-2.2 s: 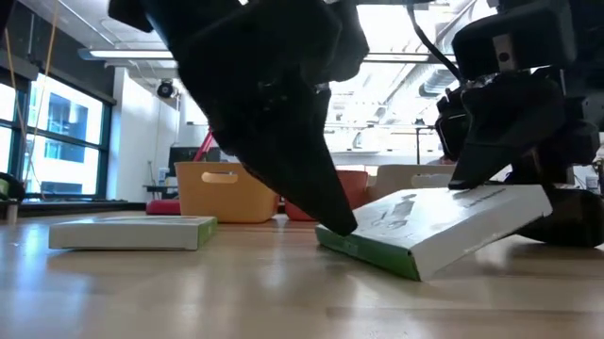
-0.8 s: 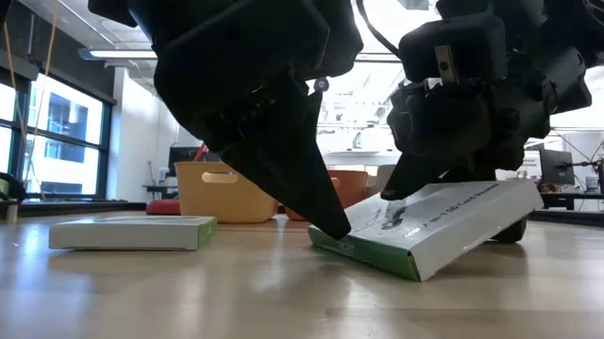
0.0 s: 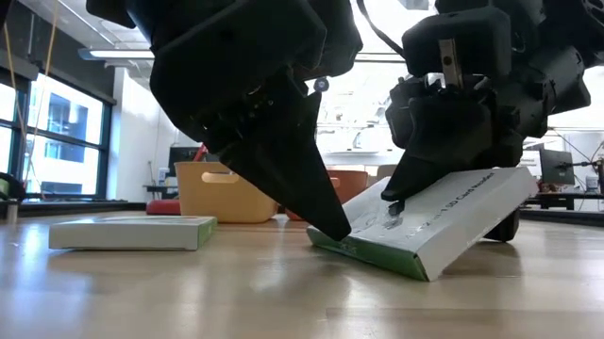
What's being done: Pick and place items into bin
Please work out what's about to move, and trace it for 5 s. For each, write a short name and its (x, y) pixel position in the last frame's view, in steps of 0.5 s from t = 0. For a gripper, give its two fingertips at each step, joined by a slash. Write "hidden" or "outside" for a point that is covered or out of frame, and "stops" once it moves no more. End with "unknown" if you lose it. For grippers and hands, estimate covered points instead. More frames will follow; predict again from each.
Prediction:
white and green card reader box: (424, 219) (422, 216) (418, 211) (397, 186) (342, 108) (342, 77) (354, 97) (341, 128) (330, 149) (330, 152) hidden
robot's left gripper: (332, 253)/(337, 261) (341, 241)/(348, 247) (340, 153)/(345, 152) (266, 80)/(265, 81) (199, 83)/(196, 88) (181, 117)/(178, 124) (154, 109)/(148, 117) (136, 81)/(139, 84) (136, 74)/(139, 75) stops
robot's right gripper: (392, 209)/(400, 231) (386, 199)/(393, 218) (376, 184)/(381, 203) (364, 171)/(368, 185) (321, 98)/(323, 110) (327, 63)/(328, 71) (341, 91)/(343, 97) (330, 112)/(333, 117) (324, 149)/(328, 153) (324, 149)/(329, 154) (322, 148)/(332, 156)

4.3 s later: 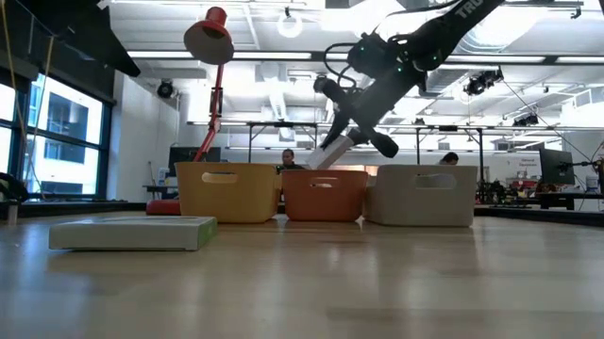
white and green card reader box: (135, 233) (135, 233) (135, 233) (135, 233) (135, 233) (135, 233) (135, 233) (165, 232) (183, 232) (196, 229) (199, 221)
robot's left gripper: (136, 74)/(138, 75) (136, 74)/(138, 75) (134, 76)/(137, 77) (110, 68)/(101, 68) (59, 154)/(36, 155) (42, 188)/(17, 188) (82, 240)/(65, 243) (123, 237)/(111, 241) (139, 227)/(128, 230) (164, 207)/(154, 209) (159, 231)/(147, 235)
robot's right gripper: (324, 149)/(328, 153) (323, 148)/(331, 156) (322, 147)/(331, 156) (305, 67)/(311, 81) (301, 54)/(308, 74) (264, 108)/(276, 132) (248, 142)/(265, 166) (234, 165)/(265, 205) (226, 192)/(262, 234) (226, 192)/(262, 234) (216, 178)/(250, 223)

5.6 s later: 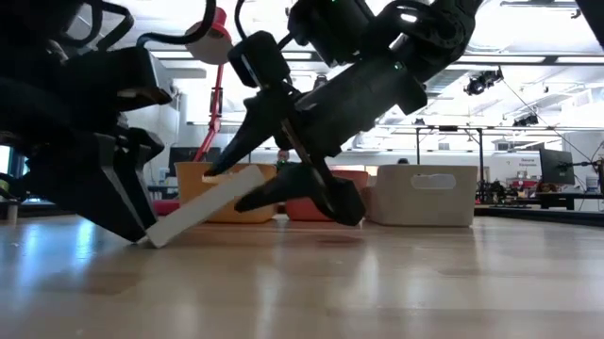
white and green card reader box: (205, 205) (210, 208) (210, 205) (210, 204) (215, 169) (230, 102) (272, 84) (316, 114) (343, 141) (345, 152) (342, 158)
robot's left gripper: (156, 236)/(143, 242) (159, 234)/(147, 239) (153, 237)/(140, 242) (145, 241)/(132, 246) (82, 255)/(63, 264) (74, 255)/(55, 265) (79, 253)/(60, 263) (81, 252)/(63, 262) (88, 249)/(71, 259) (95, 245)/(80, 254) (98, 243)/(83, 252)
robot's right gripper: (211, 172)/(233, 203) (223, 188)/(233, 201) (223, 187)/(230, 196) (222, 186)/(228, 195) (223, 160)/(228, 167) (229, 81)/(232, 88) (272, 70)/(275, 76) (320, 107)/(323, 111) (343, 130)/(346, 132) (345, 148)/(348, 150) (345, 147)/(348, 150)

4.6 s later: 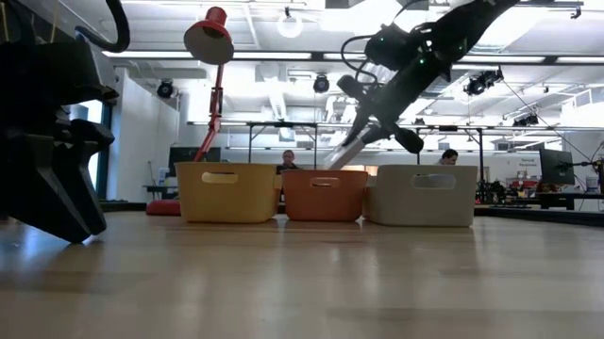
white and green card reader box: (344, 153) (341, 159) (337, 165) (332, 171) hidden hidden hidden hidden hidden hidden hidden
robot's left gripper: (96, 244)/(81, 254) (98, 243)/(83, 252) (98, 243)/(84, 252) (102, 240)/(90, 249) (102, 240)/(89, 249) (102, 240)/(90, 249) (115, 211)/(100, 218) (220, 36)/(215, 41) (289, 3)/(289, 5) (271, 25)/(273, 23) (227, 6)/outside
robot's right gripper: (345, 148)/(348, 150) (341, 146)/(345, 149) (336, 156)/(339, 159) (330, 166)/(334, 170) (324, 159)/(332, 167) (324, 159)/(333, 168) (325, 126)/(332, 135) (342, 30)/(346, 40) outside outside outside

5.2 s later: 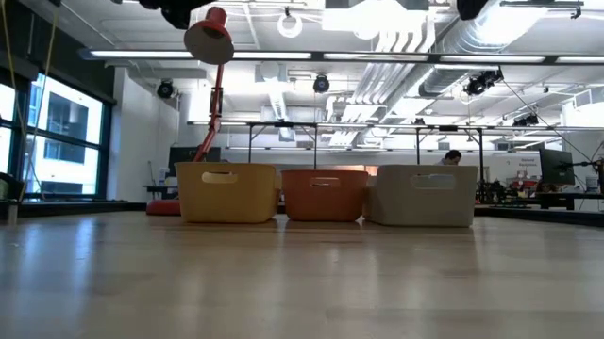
robot's left gripper: outside (209, 2)/outside (168, 10)/outside (149, 13)/(142, 4) (149, 20)/(142, 11) (148, 27)/(141, 19) (152, 53)/(145, 48) (152, 68)/(145, 67) stops
robot's right gripper: outside outside outside (485, 3)/(477, 21) (485, 24)/(477, 40) (477, 51)/(471, 65) (469, 82)/(467, 91) (466, 99)/(464, 105) (470, 98)/(466, 104) stops

